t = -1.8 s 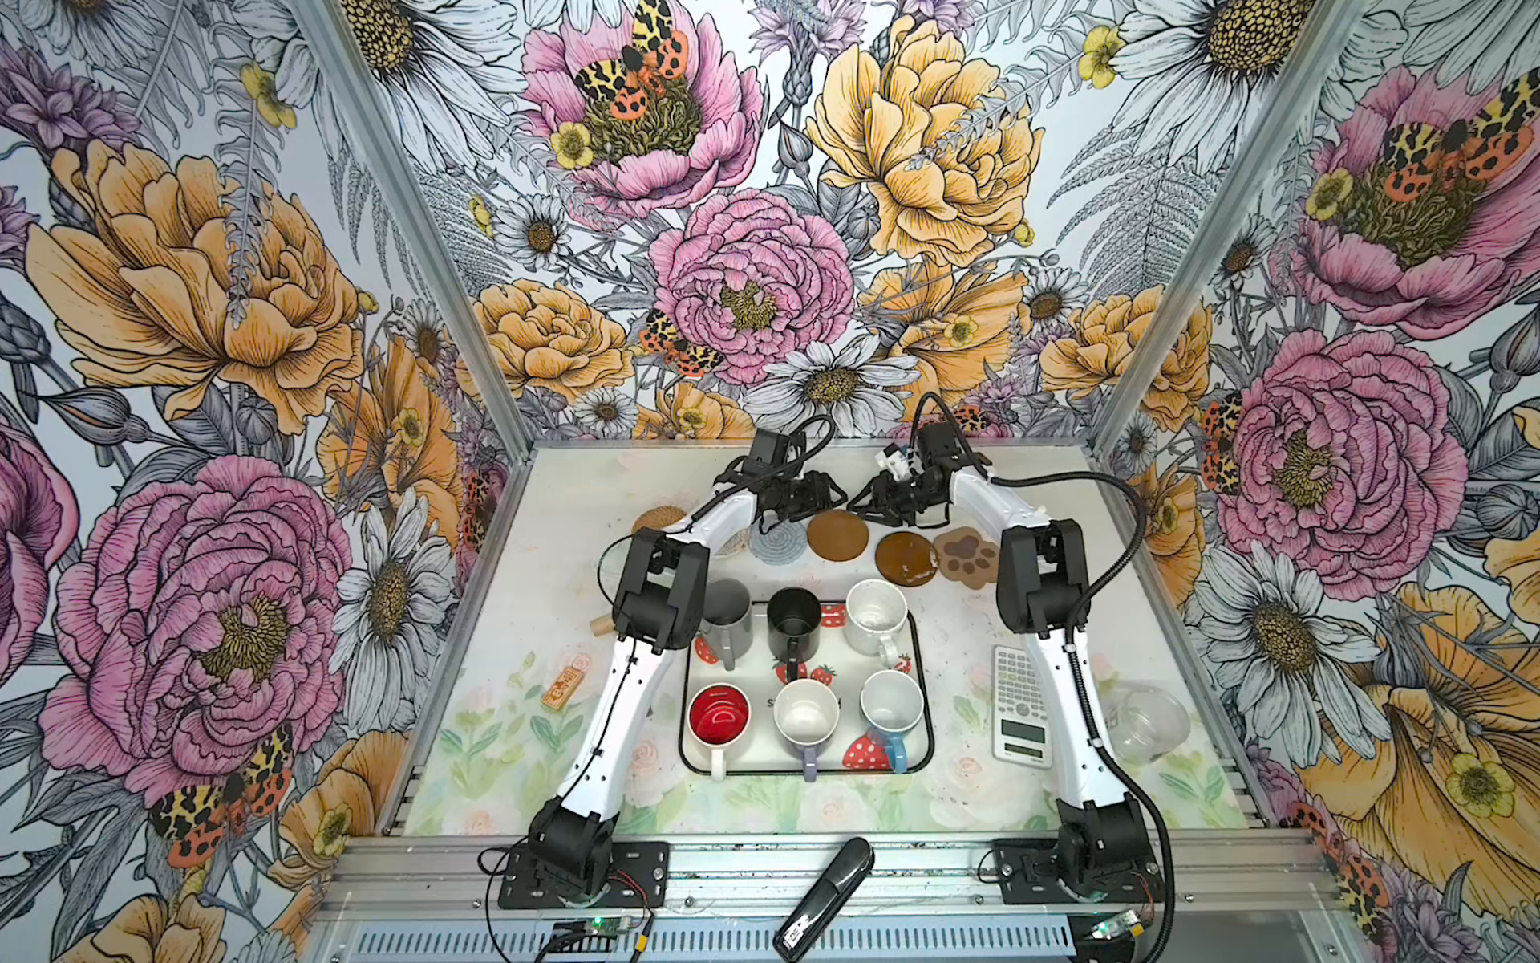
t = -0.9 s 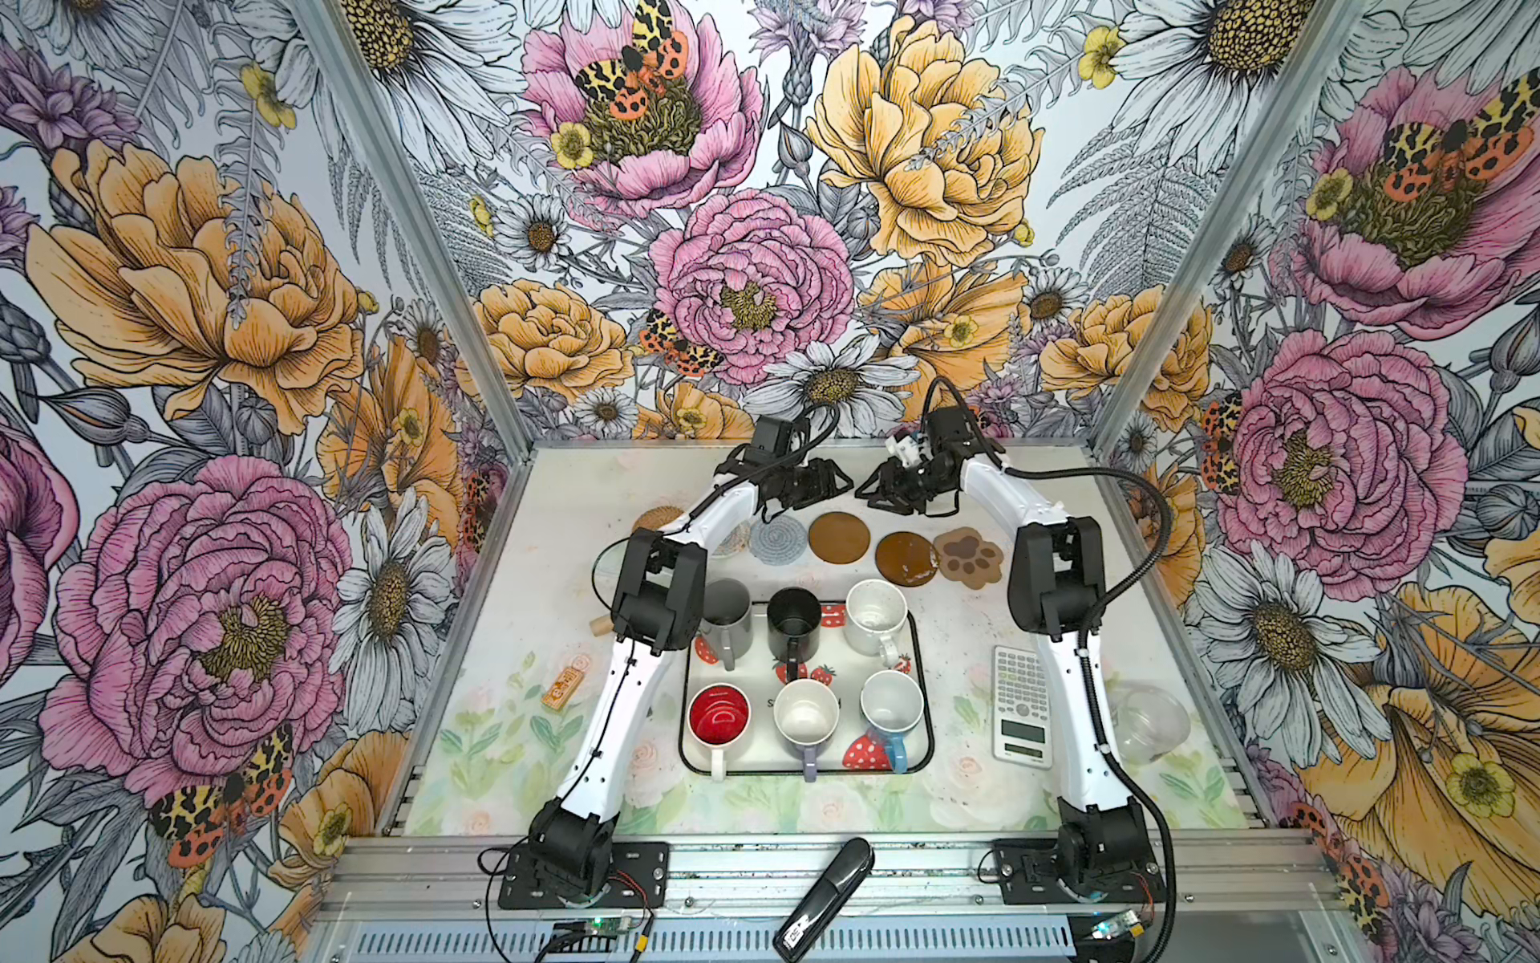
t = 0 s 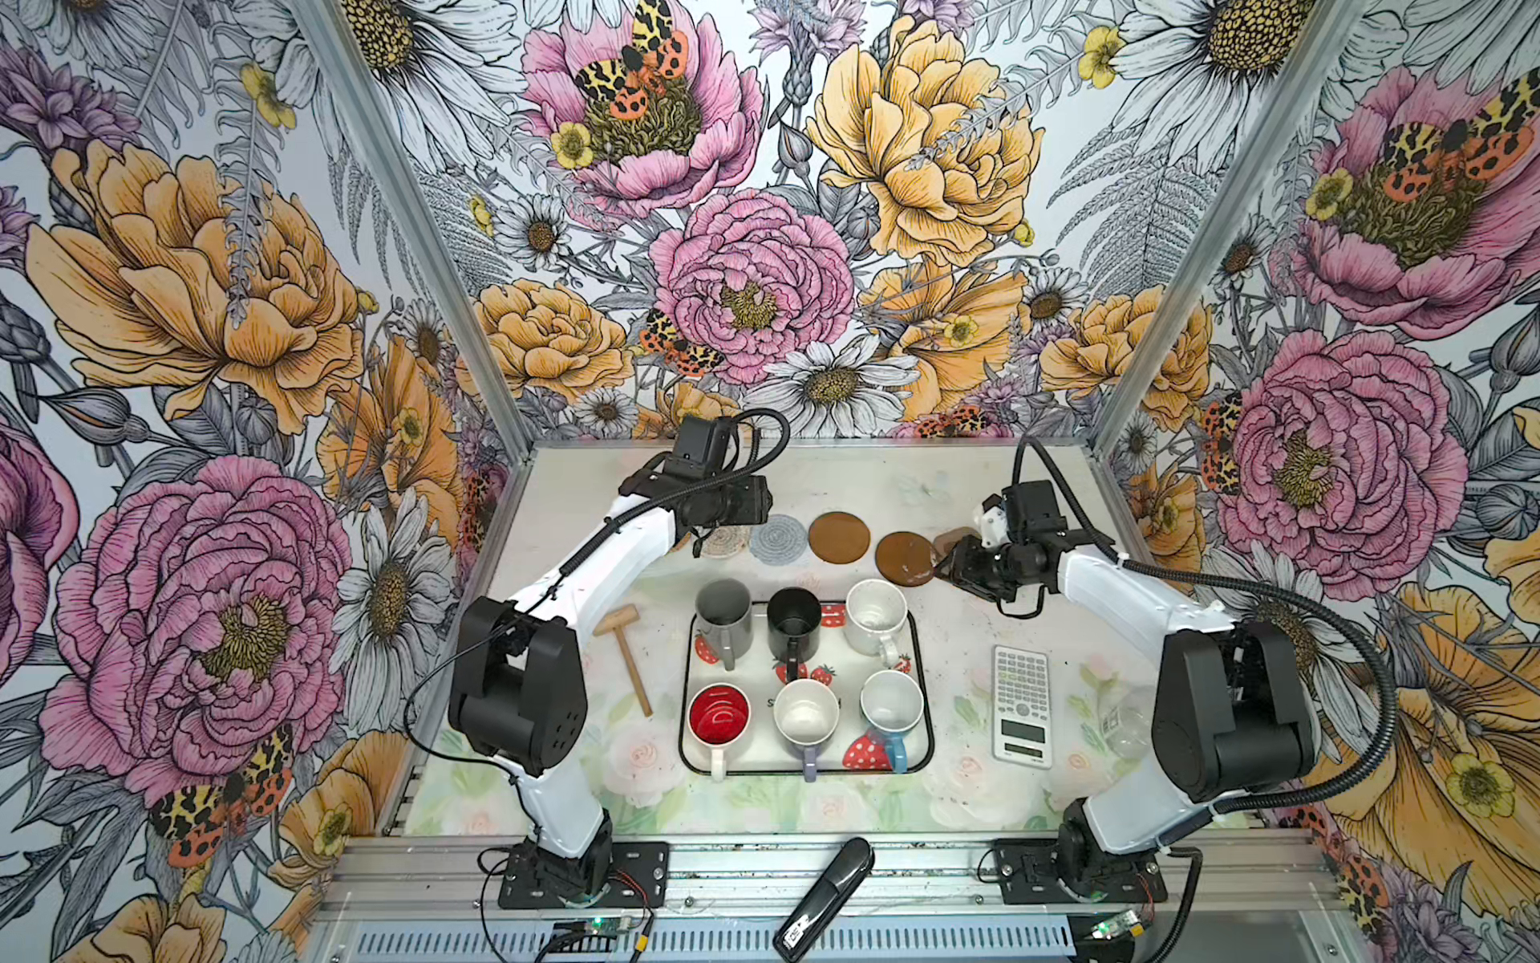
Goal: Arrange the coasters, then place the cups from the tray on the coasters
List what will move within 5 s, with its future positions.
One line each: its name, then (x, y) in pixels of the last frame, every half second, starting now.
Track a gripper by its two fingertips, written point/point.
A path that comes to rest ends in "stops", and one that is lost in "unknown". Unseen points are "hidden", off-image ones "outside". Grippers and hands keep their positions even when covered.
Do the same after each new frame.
robot's right gripper: (934, 572)/(953, 581) (919, 576)/(939, 587) (910, 578)/(931, 591) (897, 570)/(917, 584) (892, 555)/(910, 570) (911, 551)/(929, 567) (972, 567)/(992, 586) (973, 591)/(994, 610) (978, 580)/(999, 599) (978, 566)/(998, 585) (977, 564)/(996, 582)

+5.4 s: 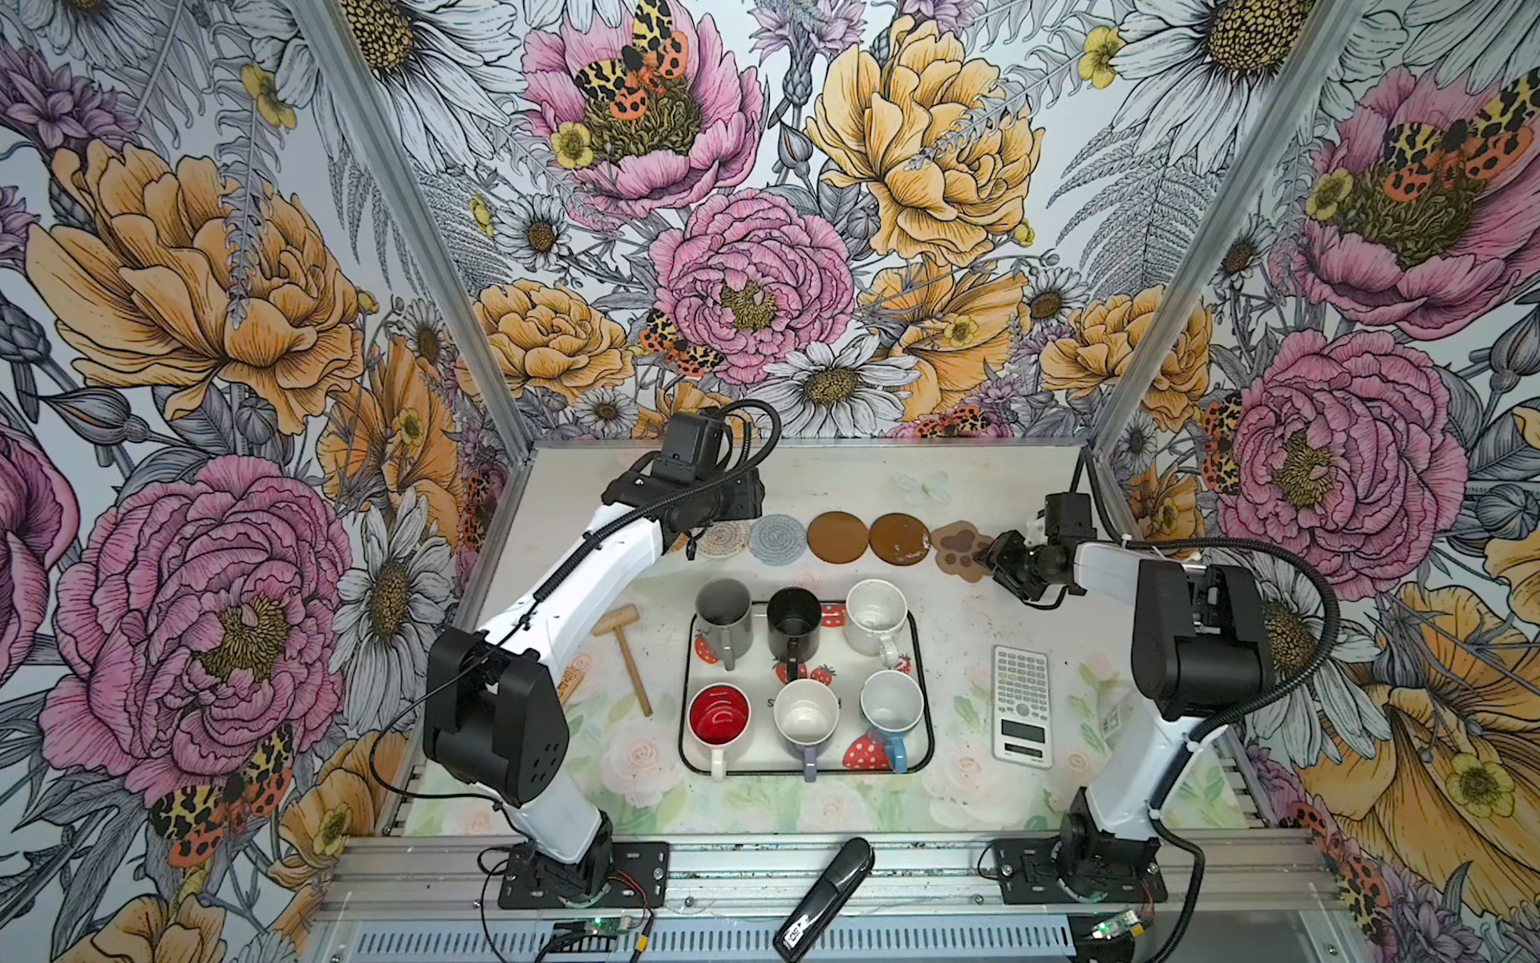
robot's left gripper: (725, 495)/(764, 492) (725, 495)/(764, 492) (725, 495)/(764, 492) (723, 500)/(762, 496) (714, 498)/(754, 495) (698, 487)/(740, 482) (690, 525)/(740, 520) (659, 542)/(713, 535) (633, 553)/(685, 542) stops
robot's right gripper: (974, 559)/(994, 577) (973, 553)/(992, 571) (968, 551)/(986, 569) (967, 552)/(986, 570) (971, 557)/(990, 575) (980, 532)/(1001, 547) (969, 528)/(991, 537) (940, 542)/(965, 548) (893, 598)/(922, 594) (884, 633)/(913, 626) (882, 655)/(912, 647)

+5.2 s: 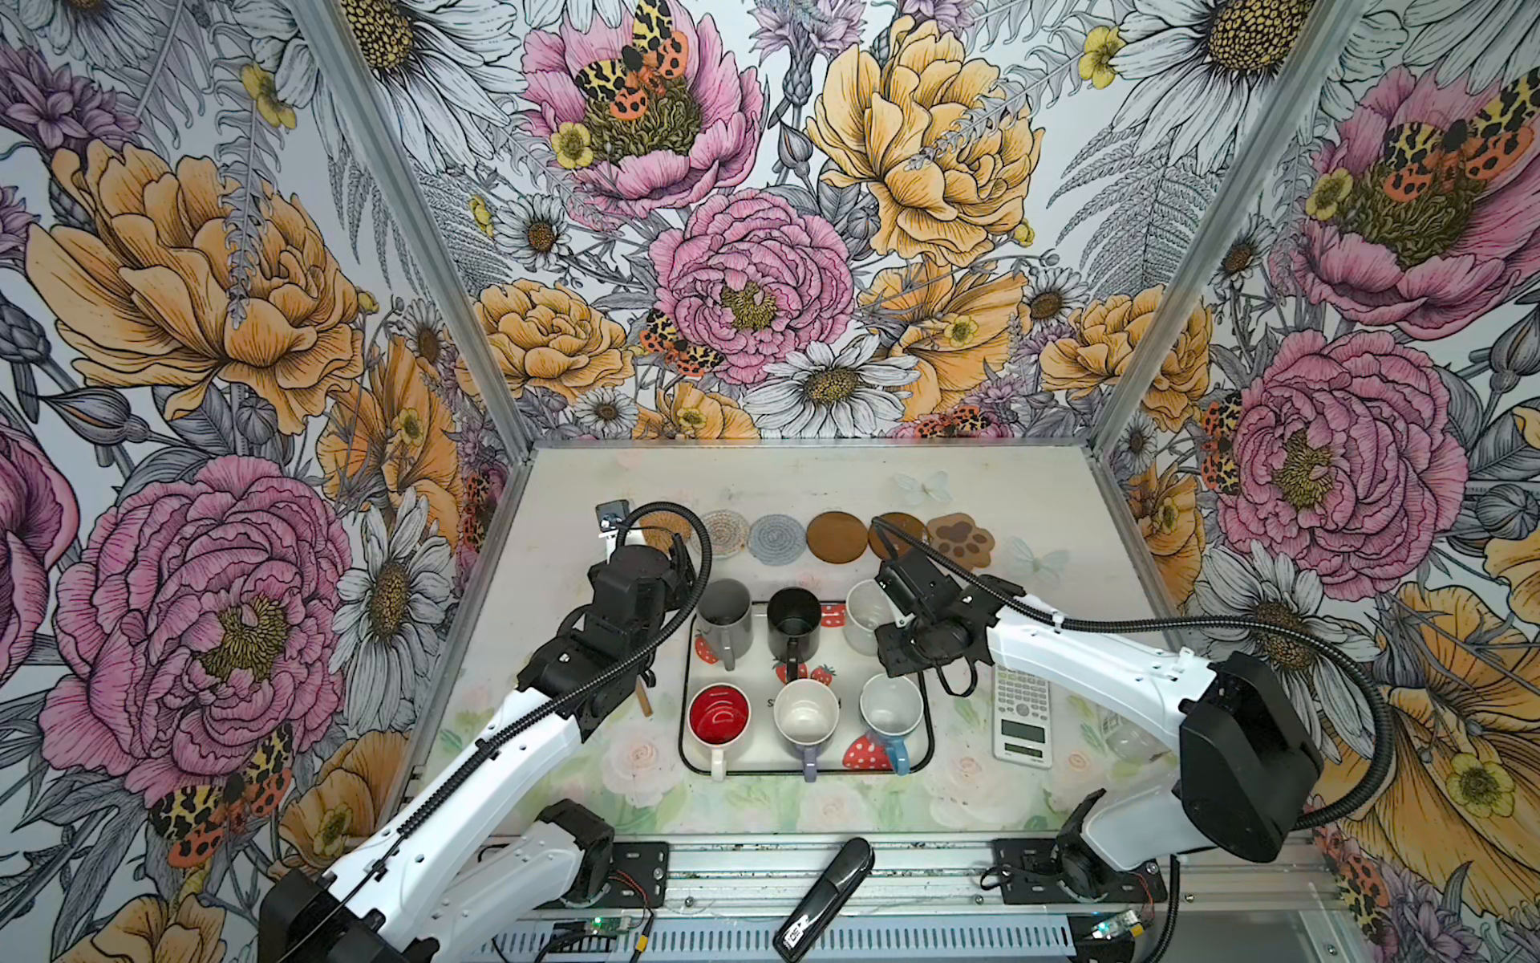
white mug: (876, 616) (876, 616) (876, 616) (876, 616) (877, 615) (889, 603) (917, 575) (945, 547) (973, 515) stops
robot's right gripper: (881, 658)/(909, 650) (880, 657)/(904, 650) (879, 649)/(896, 645) (882, 648)/(893, 645) (885, 644)/(897, 641) (892, 637)/(904, 635) (903, 623)/(914, 621) (939, 578)/(950, 577) (971, 545)/(982, 545) (977, 537)/(988, 538) (970, 530)/(981, 530)

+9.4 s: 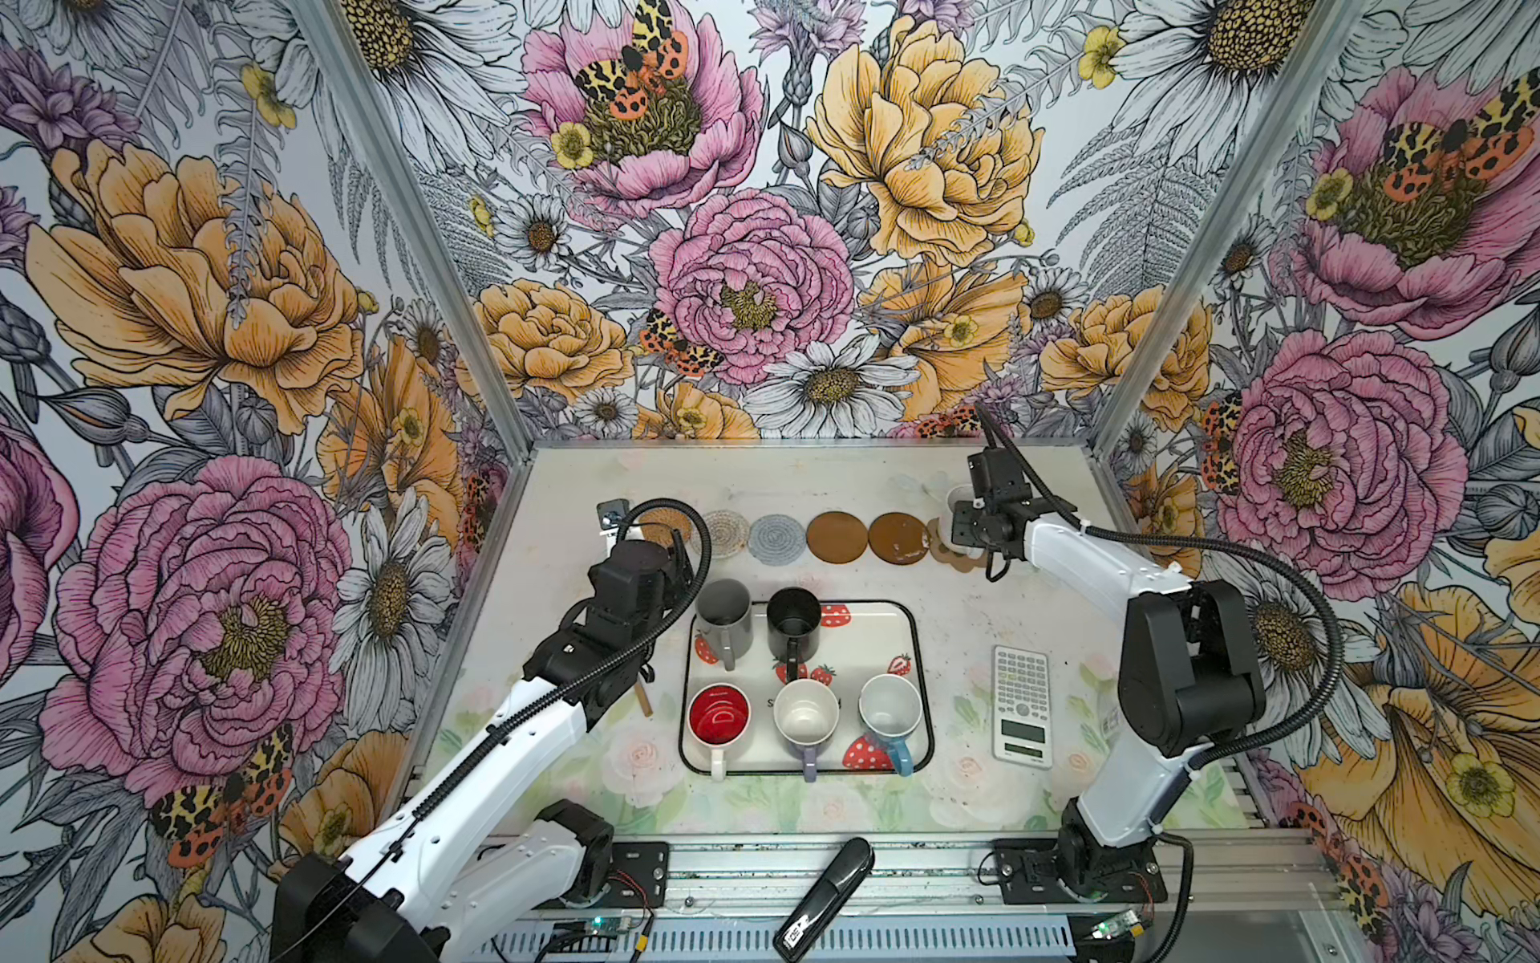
robot's left gripper: (628, 558)/(679, 546) (629, 561)/(679, 550) (655, 548)/(705, 541) (685, 568)/(737, 574) (684, 598)/(735, 607) (696, 616)/(745, 626) (694, 641)/(741, 651) (697, 640)/(740, 645) (702, 643)/(739, 646) stops
robot's right gripper: (963, 524)/(989, 527) (980, 500)/(1004, 507) (938, 515)/(957, 524) (930, 508)/(947, 518) (928, 511)/(945, 520) (924, 514)/(940, 523) stops

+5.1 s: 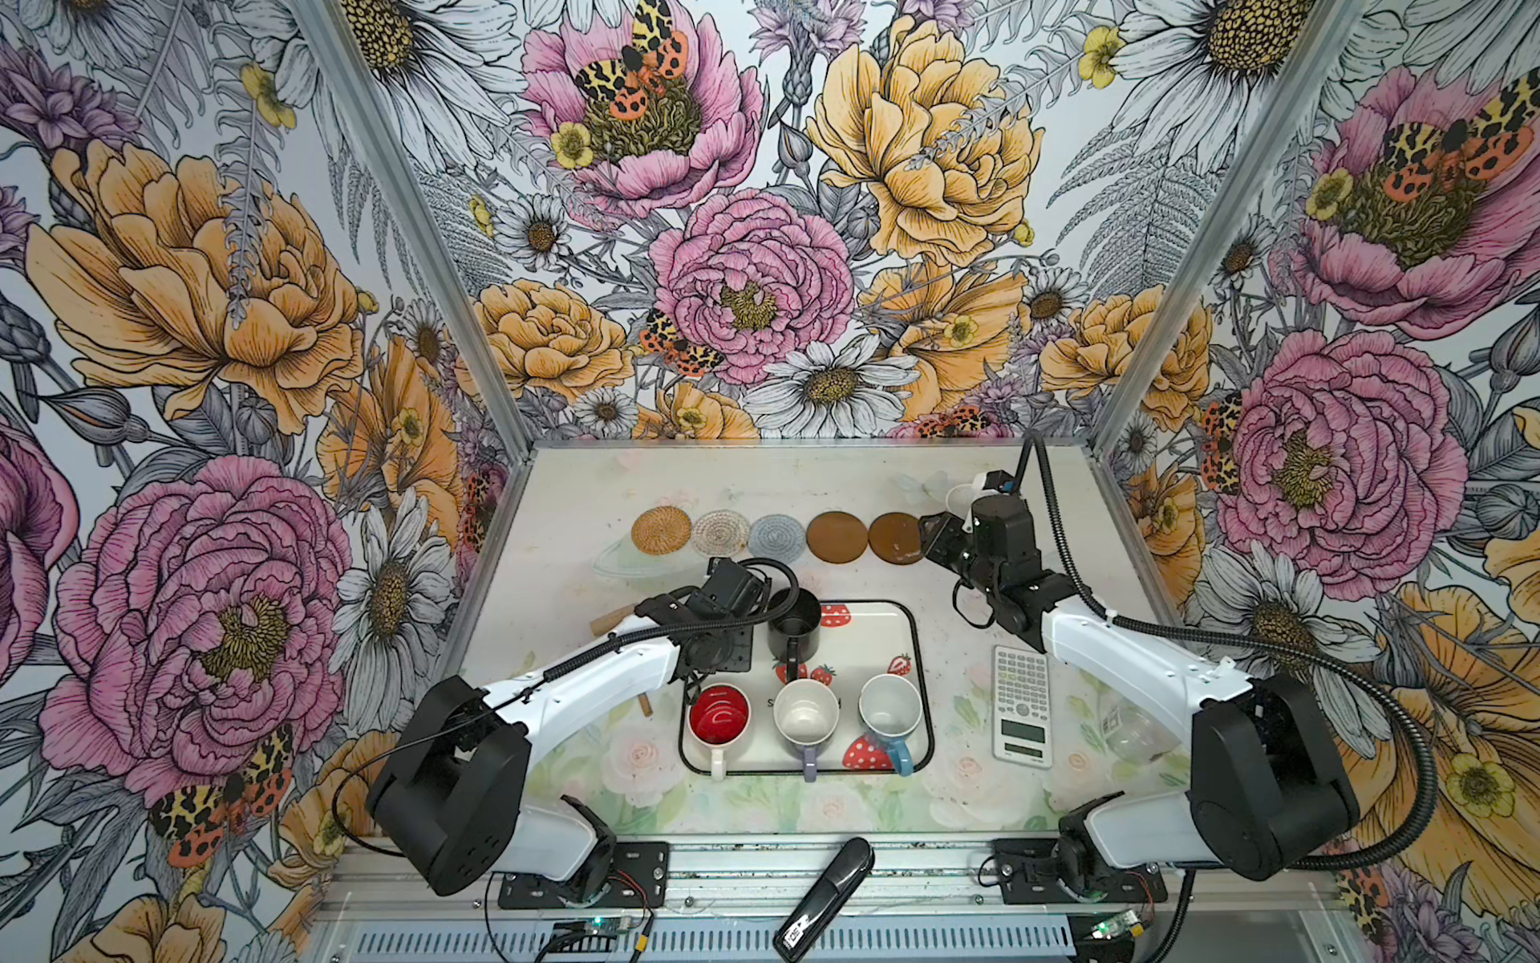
gray mug: (724, 619) (724, 619) (722, 615) (707, 591) (675, 544) (656, 515) stops
robot's left gripper: (714, 646)/(735, 648) (720, 648)/(728, 648) (715, 649)/(722, 649) (699, 635)/(707, 634) (668, 577)/(676, 576) (646, 550)/(653, 548) (644, 537)/(651, 535) stops

